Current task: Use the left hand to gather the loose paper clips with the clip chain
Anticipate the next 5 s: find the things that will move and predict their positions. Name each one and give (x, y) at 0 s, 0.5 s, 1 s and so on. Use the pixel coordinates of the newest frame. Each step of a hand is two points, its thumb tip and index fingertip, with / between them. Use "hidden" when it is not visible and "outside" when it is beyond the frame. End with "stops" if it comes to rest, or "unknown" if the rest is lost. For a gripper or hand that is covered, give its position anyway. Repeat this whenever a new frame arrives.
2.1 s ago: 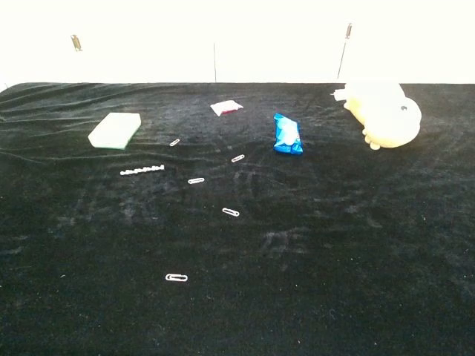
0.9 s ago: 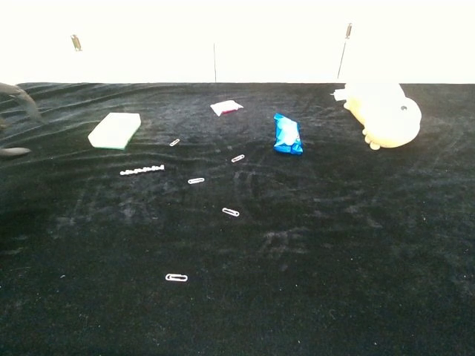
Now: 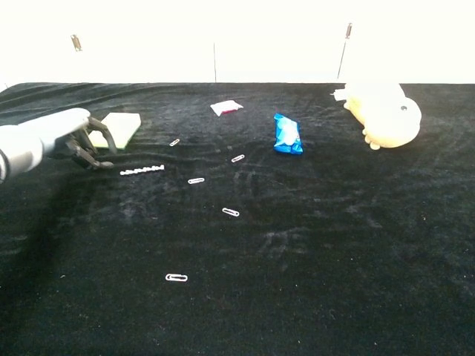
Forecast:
silver magnetic clip chain: (142, 170) (142, 170) (142, 170) (144, 171) (144, 171) (140, 169) (139, 155) (157, 159) (179, 169) (184, 177) (166, 170)
paper clip: (196, 181) (196, 181) (196, 181) (196, 181) (196, 181) (196, 181) (196, 181) (196, 181) (196, 181) (195, 180) (178, 175)
left robot hand: (113, 165)/(115, 154) (133, 177)/(134, 167) (135, 177)/(134, 169) (138, 177)/(137, 169) (140, 177)/(137, 171) (135, 174)/(133, 168) (133, 159)/(131, 153) (152, 164)/(151, 157) (174, 173)/(172, 166) (179, 181)/(178, 174) (162, 175)/(160, 167)

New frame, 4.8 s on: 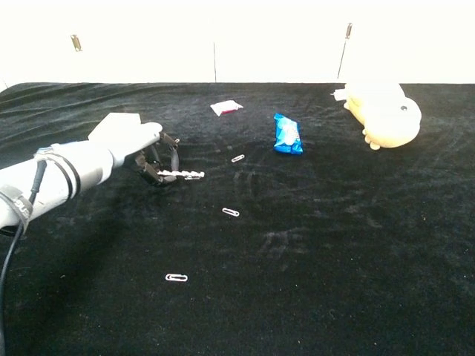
silver magnetic clip chain: (181, 174) (144, 165) (107, 188) (82, 221) (88, 248) (129, 259) (145, 267) (139, 235) (154, 197) (181, 192) (197, 200)
paper clip: (192, 178) (157, 170) (122, 194) (97, 228) (105, 254) (143, 267) (159, 274) (152, 243) (167, 205) (193, 200) (209, 208)
paper clip: (177, 277) (177, 277) (177, 277) (177, 277) (177, 277) (177, 277) (177, 277) (167, 245) (180, 208) (206, 203) (221, 211)
left robot hand: (177, 178)/(175, 171) (140, 170)/(138, 162) (101, 194)/(100, 184) (73, 227)/(74, 217) (79, 254)/(81, 243) (119, 265)/(122, 254) (136, 271)/(139, 260) (129, 239)/(132, 229) (146, 201)/(148, 192) (174, 195)/(176, 187) (190, 202)/(192, 194)

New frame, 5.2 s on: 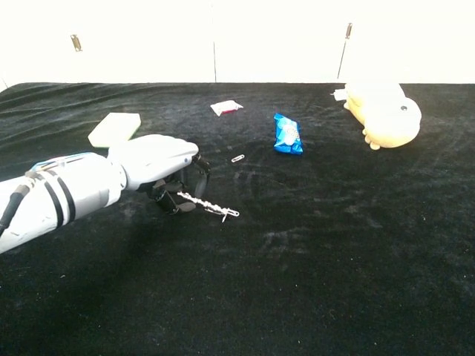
silver magnetic clip chain: (203, 203) (206, 202) (211, 207) (196, 168) (180, 142) (160, 126) (165, 133) (166, 136) (163, 139) (160, 140) (160, 135)
paper clip: (214, 211) (216, 211) (221, 214) (207, 177) (191, 149) (170, 132) (174, 138) (175, 141) (172, 143) (168, 144) (170, 139)
paper clip: (226, 215) (227, 214) (232, 216) (218, 179) (203, 150) (180, 133) (183, 139) (184, 142) (182, 143) (179, 144) (180, 139)
paper clip: (231, 212) (230, 212) (232, 213) (216, 175) (200, 147) (177, 130) (180, 137) (181, 140) (178, 141) (174, 141) (175, 137)
left robot hand: (195, 205)/(197, 197) (197, 205)/(200, 197) (203, 210)/(205, 202) (189, 171)/(190, 163) (174, 145)/(174, 136) (154, 129)/(156, 121) (159, 135)/(160, 128) (160, 138)/(161, 132) (157, 141)/(158, 134) (154, 142)/(154, 136) (156, 138)/(156, 132)

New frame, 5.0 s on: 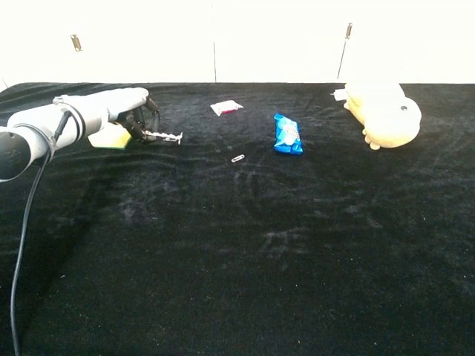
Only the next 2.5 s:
silver magnetic clip chain: (160, 135) (159, 125) (130, 141) (101, 176) (107, 196) (108, 200)
paper clip: (170, 139) (170, 130) (144, 147) (116, 181) (121, 198) (122, 202)
paper clip: (180, 139) (180, 130) (156, 148) (128, 180) (131, 194) (132, 197)
paper clip: (175, 137) (176, 127) (151, 143) (123, 177) (127, 194) (128, 197)
paper clip: (180, 136) (181, 126) (158, 142) (131, 174) (135, 192) (136, 195)
left robot hand: (156, 138)/(156, 132) (153, 129)/(153, 122) (124, 146)/(124, 138) (90, 177)/(96, 154) (85, 187)/(109, 128) (28, 109)/(38, 74)

